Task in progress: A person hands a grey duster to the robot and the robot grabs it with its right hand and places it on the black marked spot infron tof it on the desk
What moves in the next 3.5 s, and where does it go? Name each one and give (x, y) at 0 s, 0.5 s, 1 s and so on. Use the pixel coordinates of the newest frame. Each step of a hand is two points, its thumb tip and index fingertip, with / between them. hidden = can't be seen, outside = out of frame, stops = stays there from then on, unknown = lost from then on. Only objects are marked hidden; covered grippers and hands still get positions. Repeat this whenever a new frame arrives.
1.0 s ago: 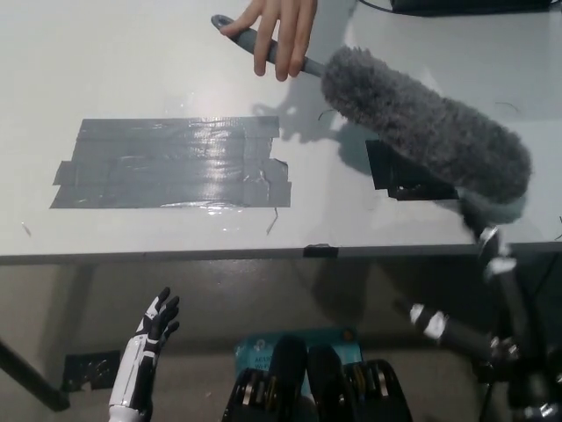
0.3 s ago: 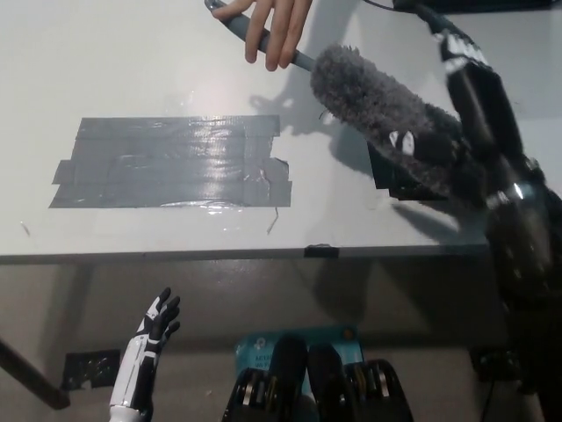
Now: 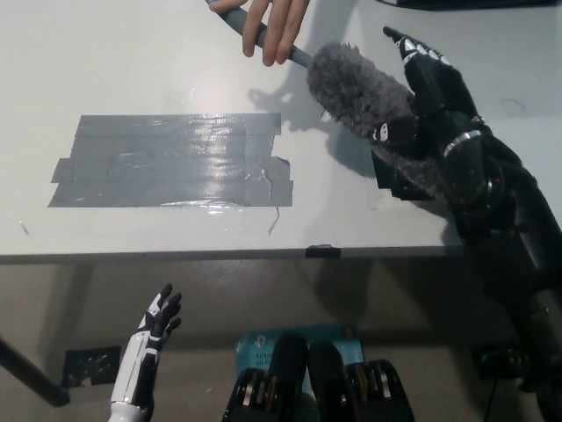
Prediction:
grey duster: (369, 107) (366, 113) (388, 109) (401, 96) (422, 126) (434, 151) (426, 163) (426, 163)
human hand: (211, 8)/(248, 55) (218, 15)/(254, 57) (225, 13)/(263, 62) outside outside outside outside outside
left robot hand: (179, 321)/(170, 285) (181, 318)/(172, 283) (184, 318)/(177, 283) (186, 316)/(179, 280) (187, 312)/(181, 277) (187, 310)/(182, 278) (188, 314)/(183, 283) (187, 320)/(183, 284)
right robot hand: (369, 137)/(385, 29) (353, 159)/(369, 81) (376, 143)/(388, 81) (385, 130)/(398, 56) (404, 153)/(406, 80) (414, 171)/(413, 101) (396, 155)/(415, 82) (391, 105)/(424, 14)

